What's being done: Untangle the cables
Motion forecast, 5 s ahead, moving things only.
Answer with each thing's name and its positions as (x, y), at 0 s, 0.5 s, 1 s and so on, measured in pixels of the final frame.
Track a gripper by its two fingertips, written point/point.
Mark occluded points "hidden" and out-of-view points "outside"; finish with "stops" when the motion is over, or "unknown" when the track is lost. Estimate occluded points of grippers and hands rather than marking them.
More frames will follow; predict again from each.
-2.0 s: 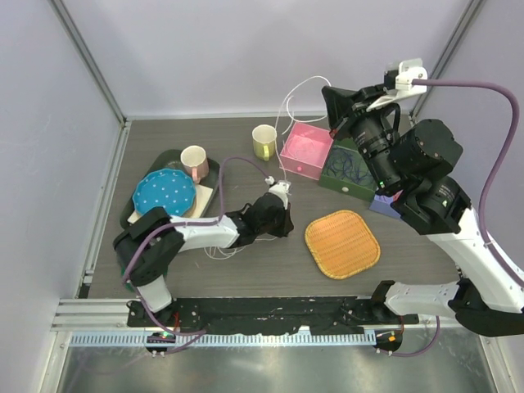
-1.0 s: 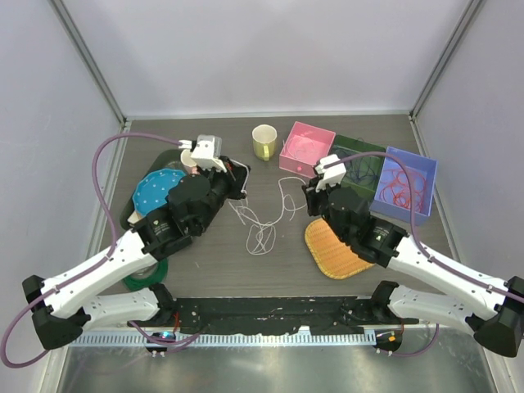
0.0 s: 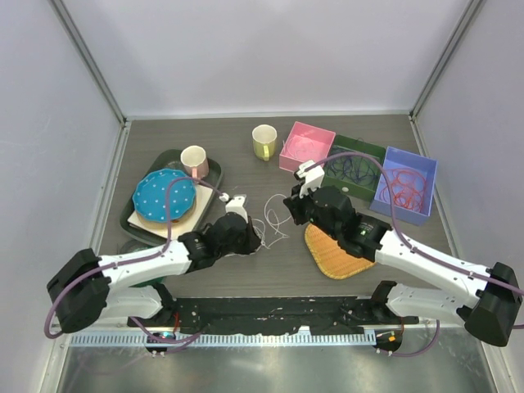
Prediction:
white cable: (274, 218) (270, 225) (269, 240) (264, 238) (264, 235) (267, 220) (275, 216) (281, 217) (288, 224) (288, 232) (297, 238)
white cable: (251, 237) (251, 232) (245, 230) (244, 230) (240, 229) (251, 236) (260, 236) (260, 236) (253, 231) (236, 225) (211, 226)
robot's left gripper: (260, 240)/(260, 240) (260, 215)/(261, 214) (253, 213)/(253, 213) (251, 219)/(252, 218) (250, 221)/(251, 220) (239, 227)/(261, 216) (233, 228)/(258, 225) (245, 236)/(271, 236) (257, 227)/(258, 227) (211, 221)/(211, 221) (178, 220)/(178, 220)
robot's right gripper: (285, 201)/(285, 200) (283, 211)/(285, 210) (253, 236)/(259, 228) (250, 254)/(263, 233) (234, 239)/(241, 231) (256, 223)/(256, 223) (296, 215)/(296, 214) (306, 217)/(307, 217) (320, 214)/(321, 214) (350, 205)/(351, 205) (348, 199)/(349, 199)

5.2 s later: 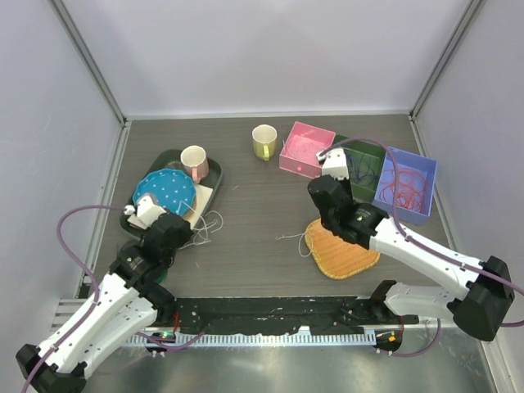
white cable: (303, 239) (315, 148) (314, 101) hidden hidden hidden hidden (308, 141) stops
white cable: (201, 227) (222, 227) (228, 227) (228, 227) (228, 227) (229, 228) (232, 230) (234, 233) (235, 233) hidden hidden
robot's left gripper: (188, 223)/(188, 222) (220, 232)/(221, 231) (220, 227)/(220, 227) (219, 226)/(219, 226) (219, 226)/(219, 226) (220, 227)/(221, 227) (225, 227)/(225, 227) (224, 233)/(230, 230) (204, 241)/(226, 229) (181, 249)/(204, 233) (179, 248)/(203, 233)
robot's right gripper: (339, 182)/(339, 182) (328, 84)/(328, 84) (325, 56)/(326, 56) (313, 92)/(314, 92) (313, 134)/(315, 134) (300, 134)/(321, 134) (263, 204)/(278, 190) (241, 233)/(256, 218) (244, 223)/(265, 216) (238, 236)/(254, 228) (249, 227)/(249, 227)

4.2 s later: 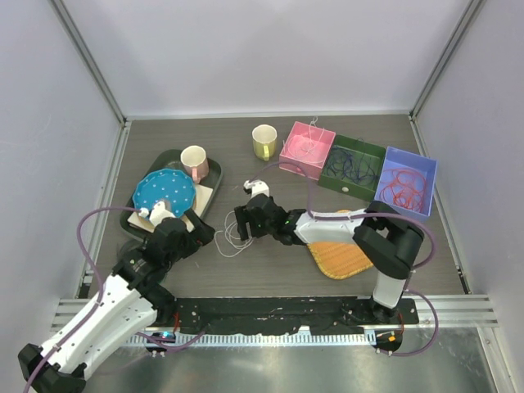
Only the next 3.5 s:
white cable: (235, 233) hidden hidden hidden hidden hidden (305, 147) (305, 147)
robot's left gripper: (189, 244)/(212, 229) (179, 249)/(203, 234) (179, 248)/(202, 232) (179, 248)/(203, 232) (180, 247)/(205, 232) (180, 247)/(205, 232) (180, 246)/(205, 232) (184, 245)/(209, 232)
robot's right gripper: (239, 230)/(260, 222) (241, 235)/(246, 233) (255, 205)/(255, 205) (293, 116)/(294, 116) (319, 82)/(320, 82) (316, 121)/(317, 121) (319, 147)/(328, 147) (312, 138)/(340, 140)

